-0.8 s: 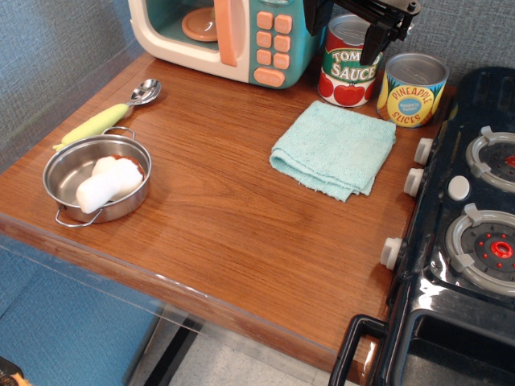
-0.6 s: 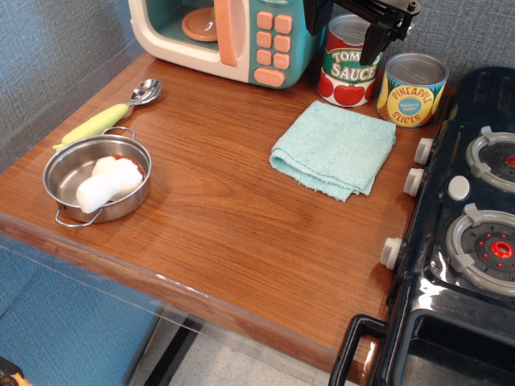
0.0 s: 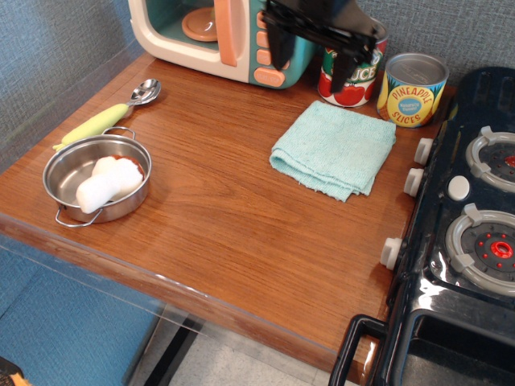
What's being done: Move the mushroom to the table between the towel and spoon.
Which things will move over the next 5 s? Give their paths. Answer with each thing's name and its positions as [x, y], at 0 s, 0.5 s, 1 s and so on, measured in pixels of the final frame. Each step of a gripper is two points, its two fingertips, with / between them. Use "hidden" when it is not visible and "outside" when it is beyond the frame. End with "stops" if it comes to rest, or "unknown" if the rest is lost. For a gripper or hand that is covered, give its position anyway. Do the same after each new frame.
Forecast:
white plush mushroom with brown cap: [111, 183] [111, 183] [111, 183] [111, 183] [111, 183] [115, 166] [118, 150] [175, 110] [233, 88] [231, 116] [224, 131]
black robot gripper: [279, 68]/[336, 92] [187, 88]/[251, 112] [109, 131]/[179, 148] [73, 162]/[136, 177] [51, 195]/[113, 209] [65, 180]/[107, 191] [78, 165]/[101, 173] [140, 124]/[153, 130] [201, 101]/[214, 106] [206, 107]/[238, 118] [213, 94]/[262, 113]

